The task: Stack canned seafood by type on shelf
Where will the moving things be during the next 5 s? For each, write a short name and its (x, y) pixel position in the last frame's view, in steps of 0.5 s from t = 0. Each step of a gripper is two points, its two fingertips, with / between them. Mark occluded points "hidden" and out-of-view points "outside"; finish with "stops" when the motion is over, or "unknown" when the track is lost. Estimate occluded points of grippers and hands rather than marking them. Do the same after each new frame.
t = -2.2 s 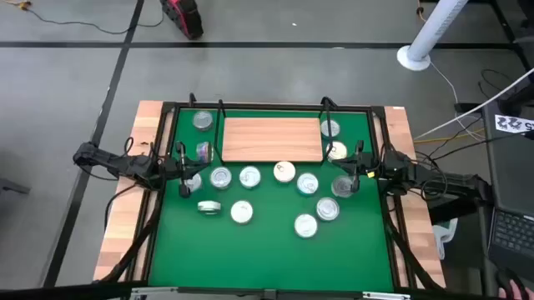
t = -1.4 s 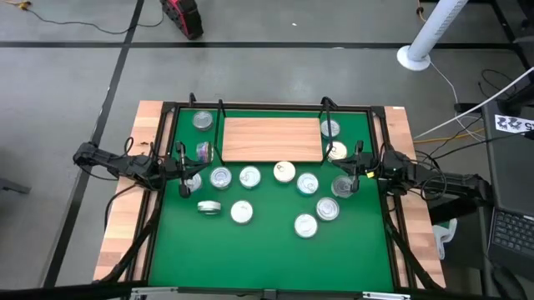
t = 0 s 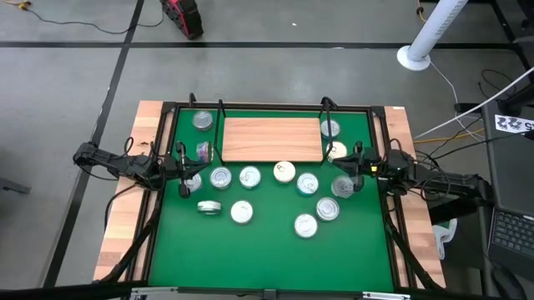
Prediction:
pink-label can with silver lid: (305, 226) (305, 226) (305, 226) (305, 226) (305, 226) (305, 225) (302, 220) (301, 218) (296, 212) (291, 205) (287, 206)
robot's left gripper: (209, 165)/(209, 166) (209, 165)/(209, 166) (209, 165)/(209, 166) (209, 165)/(209, 166) (209, 165)/(209, 166) (209, 165)/(209, 166) (209, 165)/(209, 166) (207, 165)/(207, 165) (214, 172)/(214, 173) (249, 192)/(249, 193) (273, 198)/(271, 209)
robot's right gripper: (332, 163)/(332, 161) (340, 172)/(337, 160) (341, 179)/(335, 166) (320, 224)/(312, 212) (320, 238)/(313, 228) (317, 234)/(310, 225) (311, 225)/(310, 224) (309, 226)/(309, 225) (300, 220)/(300, 220) (294, 211)/(294, 211) (288, 212)/(288, 212)

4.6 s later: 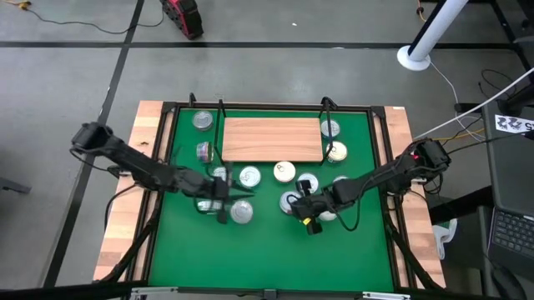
pink-label can with silver lid: (290, 203) (286, 207) (285, 207) (284, 206) (283, 205) (282, 205) (282, 206) (286, 202) (301, 163) (303, 136) (300, 130)
robot's left gripper: (256, 195)/(256, 197) (275, 199)/(273, 211) (282, 207)/(278, 219) (281, 208)/(277, 218) (281, 204)/(277, 214) (281, 203)/(276, 213) (282, 207)/(280, 213) (288, 203)/(286, 209) (306, 163)/(306, 170) (304, 133)/(304, 140) (303, 126)/(303, 133)
robot's right gripper: (294, 210)/(294, 210) (288, 212)/(288, 212) (287, 211)/(287, 211) (285, 210)/(285, 210) (284, 210)/(284, 210) (282, 210)/(282, 210) (282, 212)/(282, 209) (293, 209)/(292, 202) (314, 195)/(312, 187) (318, 190)/(316, 181) (315, 190)/(313, 181)

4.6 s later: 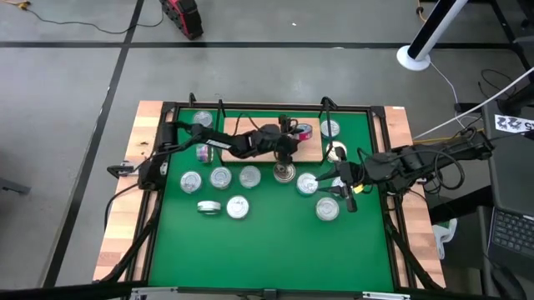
robot's left gripper: (304, 131)/(303, 138) (303, 126)/(303, 134) (301, 127)/(301, 137) (308, 125)/(308, 136) (311, 143)/(311, 155) (292, 176)/(289, 186) (283, 178)/(281, 188) (279, 176)/(277, 185) (279, 181)/(278, 182) (279, 184)/(279, 184) (279, 185)/(279, 185)
robot's right gripper: (317, 190)/(315, 181) (315, 190)/(313, 181) (315, 190)/(313, 181) (315, 191)/(314, 182) (318, 192)/(316, 183) (314, 195)/(312, 186) (306, 202)/(304, 194) (304, 203)/(303, 195) (304, 203)/(303, 195) (302, 203)/(300, 188) (296, 197)/(293, 182)

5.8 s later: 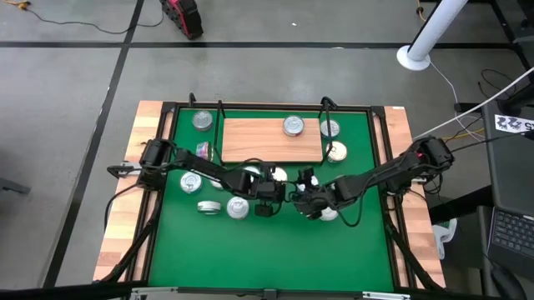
blue-label can with gold lid: (277, 178) (277, 180) (278, 181) (280, 184) (283, 187) (287, 190) (283, 182) (277, 172) (271, 161) (270, 145) (268, 135)
robot's left gripper: (277, 189)/(277, 189) (276, 191)/(276, 191) (277, 191)/(277, 191) (280, 192)/(280, 192) (283, 193)/(283, 193) (288, 194)/(288, 194) (288, 195)/(288, 196) (276, 181)/(276, 189) (264, 165)/(265, 172) stops
robot's right gripper: (297, 197)/(294, 182) (313, 190)/(311, 175) (302, 198)/(301, 182) (293, 197)/(292, 182) (290, 201)/(288, 187) (290, 200)/(289, 186) (290, 199)/(289, 191) (282, 199)/(280, 190) (274, 167)/(273, 158) (274, 151)/(274, 141) (271, 140)/(271, 131)

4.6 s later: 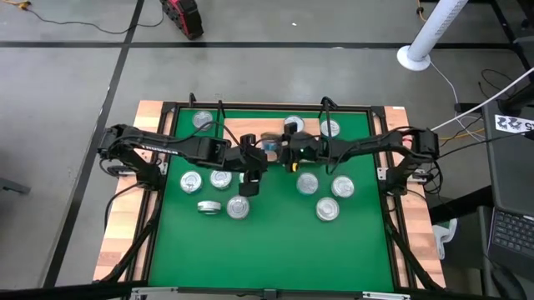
blue-label can with gold lid: (270, 142) (267, 133) (267, 131) stops
robot's left gripper: (266, 163)/(266, 171) (266, 164)/(266, 171) (266, 164)/(266, 171) (266, 164)/(266, 171) (266, 164)/(266, 171) (258, 173)/(257, 181) (253, 184)/(253, 191) (250, 186)/(249, 193) (252, 185)/(252, 191) (252, 181)/(252, 187) (252, 181)/(252, 183)
robot's right gripper: (274, 148)/(274, 138) (270, 138)/(270, 129) (270, 139)/(270, 128) (269, 138)/(270, 124) (271, 140)/(271, 125) (274, 150)/(274, 134) (283, 185)/(277, 171) (282, 202)/(273, 188) stops

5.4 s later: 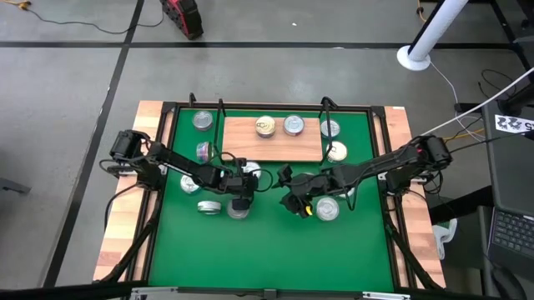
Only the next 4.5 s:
light-blue can with silver lid: (250, 172) (256, 178) (263, 181) (266, 182) (266, 183) (263, 181) (254, 169) (250, 145) (247, 138) (245, 140)
robot's left gripper: (253, 182)/(253, 182) (259, 187)/(259, 187) (265, 190)/(265, 190) (269, 191)/(269, 191) (269, 191)/(269, 192) (264, 185)/(265, 192) (251, 175)/(252, 181) stops
robot's right gripper: (279, 201)/(271, 187) (275, 196)/(269, 182) (276, 192)/(270, 179) (274, 192)/(270, 178) (273, 189)/(271, 183) (270, 189)/(268, 183) (258, 170)/(256, 163) (252, 146)/(252, 139) stops

